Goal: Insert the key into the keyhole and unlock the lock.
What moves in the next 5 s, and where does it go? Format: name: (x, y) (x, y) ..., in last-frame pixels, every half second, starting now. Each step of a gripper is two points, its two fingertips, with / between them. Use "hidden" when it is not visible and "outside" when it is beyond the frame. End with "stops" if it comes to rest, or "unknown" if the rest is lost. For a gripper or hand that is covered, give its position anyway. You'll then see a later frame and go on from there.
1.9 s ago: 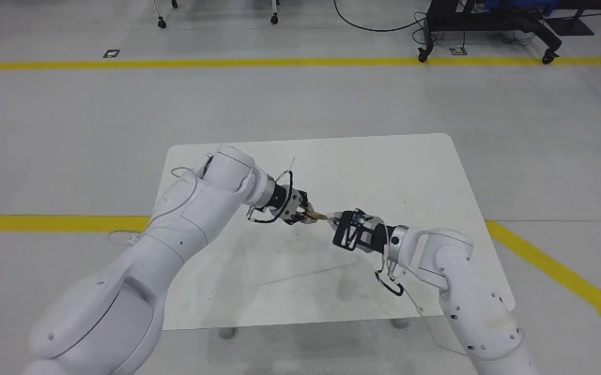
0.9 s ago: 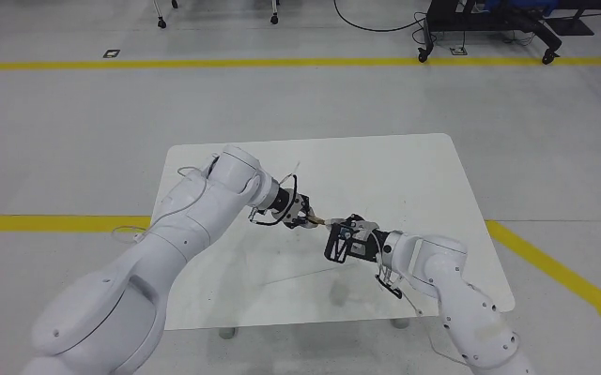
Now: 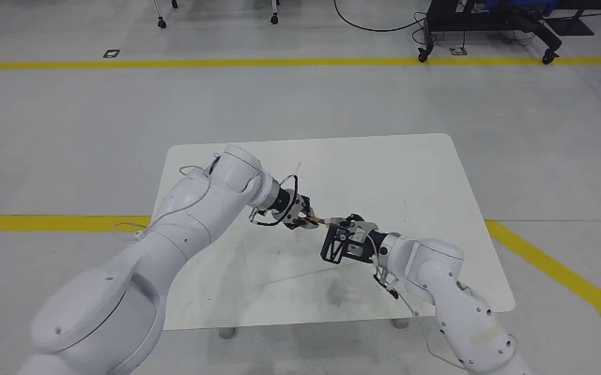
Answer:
brass padlock: (316, 219) (318, 218) (319, 217) (321, 217) (331, 211) (327, 200) (322, 183) (322, 178) (326, 196) (331, 210) (325, 213)
small silver key: (325, 221) (328, 218) (332, 217) (342, 216) (350, 211) (352, 214) (354, 216) (358, 215) (363, 214) (366, 212) (367, 207)
robot's left gripper: (317, 223)/(318, 223) (319, 223)/(319, 222) (317, 221)/(317, 221) (316, 219)/(317, 219) (326, 212)/(326, 211) (321, 199)/(321, 198) (322, 189)/(323, 189) (321, 184)/(322, 183) (330, 199)/(331, 199) (328, 204)/(329, 204) (321, 202)/(321, 202)
robot's right gripper: (327, 224)/(327, 223) (329, 220)/(329, 219) (331, 219)/(331, 219) (339, 218)/(340, 217) (350, 215)/(350, 214) (349, 217)/(349, 217) (353, 217)/(354, 217) (357, 216)/(357, 216) (360, 216)/(361, 215) (364, 213)/(365, 213) (368, 209)/(369, 208)

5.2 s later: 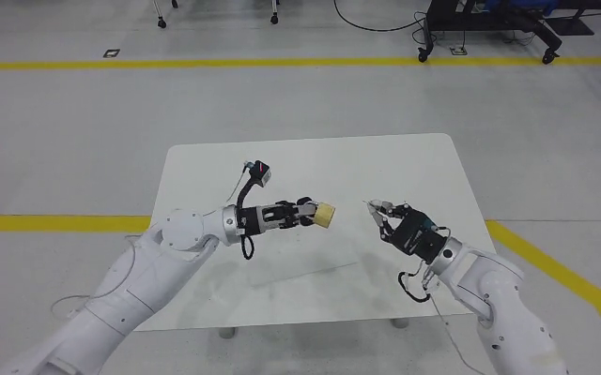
brass padlock: (321, 214) (312, 215) (288, 221) (297, 221) (297, 222) (297, 222) (300, 220) (301, 219) (299, 221) (299, 227) (298, 232)
small silver key: (368, 203) (361, 201) (356, 211) (347, 200) (348, 201) (346, 203) (331, 210) (316, 221) (314, 218) (315, 214) (313, 212)
robot's left gripper: (319, 208)/(319, 208) (311, 211)/(311, 211) (291, 218)/(291, 218) (296, 221)/(296, 221) (296, 221)/(296, 221) (296, 221)/(296, 221) (299, 216)/(299, 215) (300, 216)/(300, 216) (300, 228)/(300, 227) (298, 228)/(298, 227) (297, 236)/(297, 236)
robot's right gripper: (366, 205)/(367, 204) (358, 201)/(358, 201) (355, 213)/(356, 212) (347, 203)/(347, 202) (347, 203)/(347, 203) (347, 203)/(347, 203) (333, 215)/(333, 214) (314, 224)/(314, 223) (315, 217)/(315, 217) stops

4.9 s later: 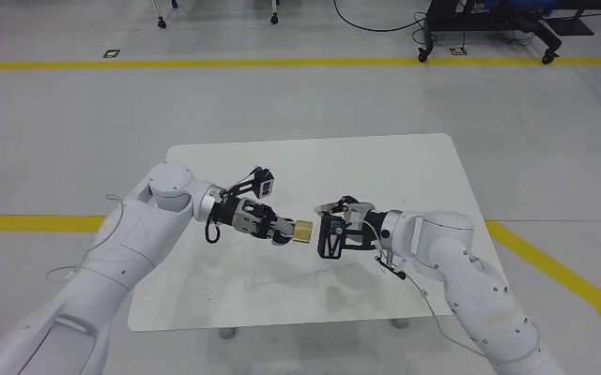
brass padlock: (299, 231) (298, 236) (288, 239) (285, 236) (288, 235) (293, 234) (297, 233) stops
small silver key: (316, 209) (304, 226) (301, 239) (324, 221) (334, 215) (317, 226) (299, 238) stops
robot's right gripper: (317, 211)/(317, 210) (308, 225)/(308, 225) (302, 241)/(302, 240) (325, 221)/(325, 220) (336, 214)/(336, 213) (323, 231)/(323, 231) (304, 236)/(303, 235) stops

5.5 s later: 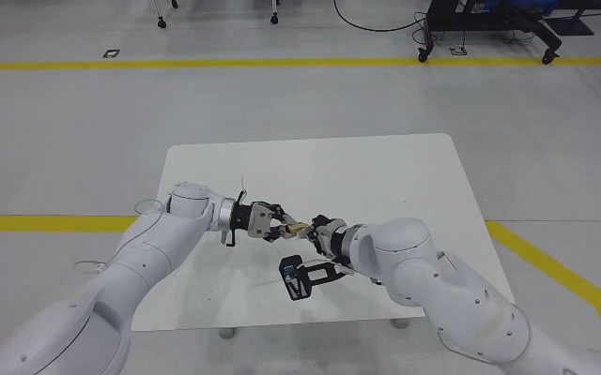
brass padlock: (297, 229) (295, 229) (294, 225) (305, 225) (315, 226) (326, 226) (326, 226) (338, 235) (343, 236) (348, 237) (352, 238)
small silver key: (300, 234) (295, 236) (305, 231) (316, 231) (326, 232) (337, 232) (332, 235) (347, 234) (351, 236) (355, 238) (358, 239)
robot's left gripper: (304, 228)/(304, 228) (304, 228)/(304, 228) (303, 224)/(303, 224) (317, 225)/(317, 224) (331, 227)/(331, 227) (331, 227)/(331, 226) (331, 227)/(331, 226) (345, 237)/(345, 237) (354, 237)/(354, 237) (360, 239)/(360, 239) (359, 239)/(359, 238)
robot's right gripper: (306, 232)/(306, 232) (301, 234)/(301, 233) (312, 228)/(311, 227) (318, 225)/(318, 225) (343, 228)/(343, 227) (343, 232)/(343, 231) (337, 235)/(337, 235) (352, 236)/(352, 235) (352, 236)/(352, 235) (364, 235)/(364, 235) (366, 240)/(366, 239)

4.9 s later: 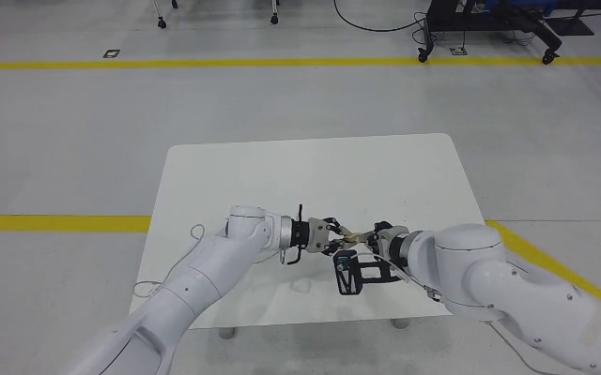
brass padlock: (352, 238) (352, 239) (352, 240) (352, 241) (351, 241) (351, 241) (350, 242) (350, 240) (349, 236) (348, 231) (343, 226)
robot's left gripper: (359, 238)/(359, 238) (359, 241)/(359, 240) (359, 240)/(359, 239) (359, 241)/(359, 240) (359, 242)/(359, 241) (359, 242)/(359, 242) (360, 242)/(360, 242) (360, 242)/(360, 242) (359, 242)/(359, 242) (358, 241)/(358, 240) (343, 219)/(343, 218)
robot's right gripper: (366, 240)/(366, 239) (365, 239)/(365, 239) (363, 242)/(363, 241) (363, 242)/(363, 242) (361, 243)/(361, 243) (362, 244)/(361, 243) (360, 244)/(359, 243) (364, 252)/(359, 232) (369, 242)/(368, 241) (366, 243)/(366, 242) (370, 269)/(359, 214)

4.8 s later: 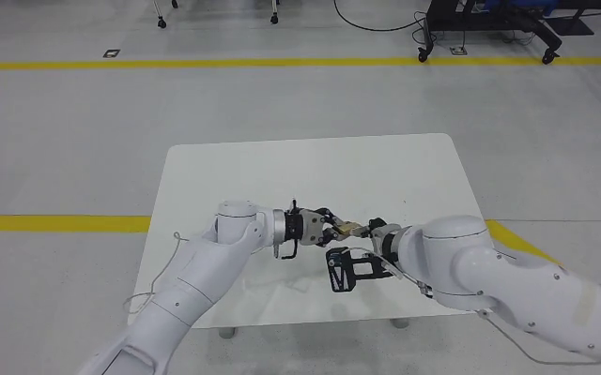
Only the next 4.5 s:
brass padlock: (347, 229) (334, 222) (313, 211) (305, 191) (314, 172) (319, 168) (323, 172) stops
small silver key: (354, 232) (345, 228) (324, 215) (316, 197) (326, 178) (332, 173) (335, 177) stops
robot's left gripper: (353, 227)/(353, 227) (343, 219)/(343, 218) (311, 201)/(311, 201) (305, 189)/(305, 188) (316, 161)/(316, 161) (317, 157)/(317, 157) (324, 166)/(324, 165) (325, 167)/(325, 167) (323, 166)/(323, 166) (320, 164)/(320, 164)
robot's right gripper: (366, 256)/(360, 226) (373, 275)/(360, 209) (365, 250)/(363, 182) (352, 253)/(353, 181) (335, 228)/(348, 170) (330, 205)/(346, 162) (334, 191)/(345, 164) (335, 183)/(336, 181) (337, 183)/(338, 181) (335, 191)/(341, 177)

